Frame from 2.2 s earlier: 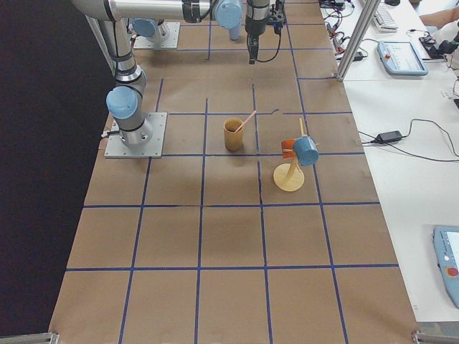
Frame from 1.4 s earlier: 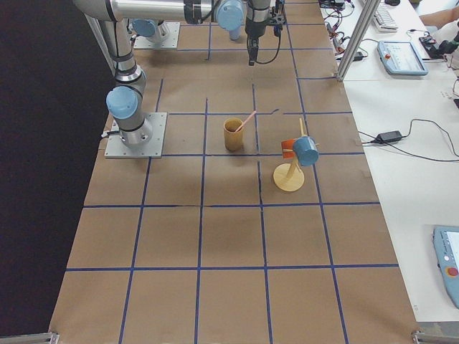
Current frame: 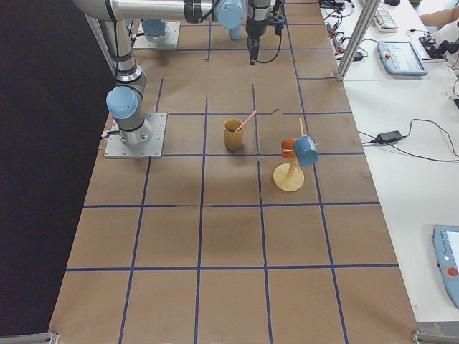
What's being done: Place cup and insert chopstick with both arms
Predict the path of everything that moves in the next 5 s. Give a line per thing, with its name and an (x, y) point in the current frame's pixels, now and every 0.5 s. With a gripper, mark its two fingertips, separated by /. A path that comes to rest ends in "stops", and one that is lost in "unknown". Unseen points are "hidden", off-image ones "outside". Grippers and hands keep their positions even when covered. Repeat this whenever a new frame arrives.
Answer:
light blue cup: (235, 29) (235, 29) hidden hidden hidden (235, 28) (236, 25) (237, 21) (237, 19) hidden hidden
left gripper: outside outside outside outside outside (235, 22)/(235, 19) (236, 18)/(236, 16) (237, 15)/(237, 12) (239, 15)/(239, 12) (247, 26)/(247, 23) (253, 38)/(253, 35)
right gripper: (252, 65)/(252, 62) (251, 66)/(251, 63) (251, 81)/(252, 77) (252, 94)/(252, 91) (253, 108)/(252, 104) (253, 120)/(252, 116) stops

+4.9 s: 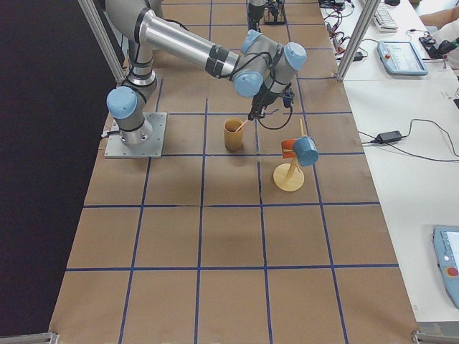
pink chopstick: (242, 125) (244, 122) (249, 115) (262, 96) (265, 87) (266, 72) (267, 57) (266, 48) (263, 48) (260, 49) (258, 58)
left gripper: (253, 36)/(253, 33) (254, 49)/(254, 47) (255, 60)/(255, 58) (255, 64)/(255, 61) (256, 64)/(256, 60) outside outside outside outside outside outside
right gripper: (250, 120)/(250, 118) (254, 114)/(254, 112) (260, 104)/(260, 102) (272, 83)/(271, 81) (275, 74)/(274, 72) (274, 59)/(274, 57) (274, 44)/(273, 41) (272, 34)/(272, 32) (267, 35)/(267, 32) (263, 35)/(263, 33) (263, 40)/(262, 37)

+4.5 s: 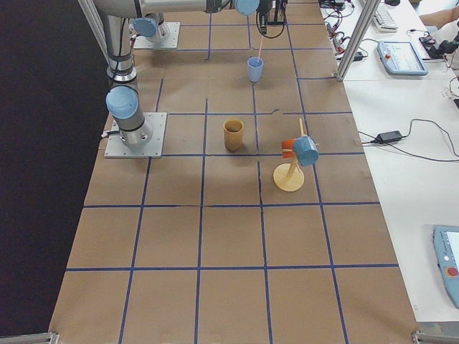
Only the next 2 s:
pink chopstick: (260, 49) (259, 58) (257, 66) stops
right gripper: (263, 35)/(263, 33) (263, 39)/(262, 37) (263, 44)/(262, 40) (264, 48)/(264, 44) (266, 52)/(265, 49)

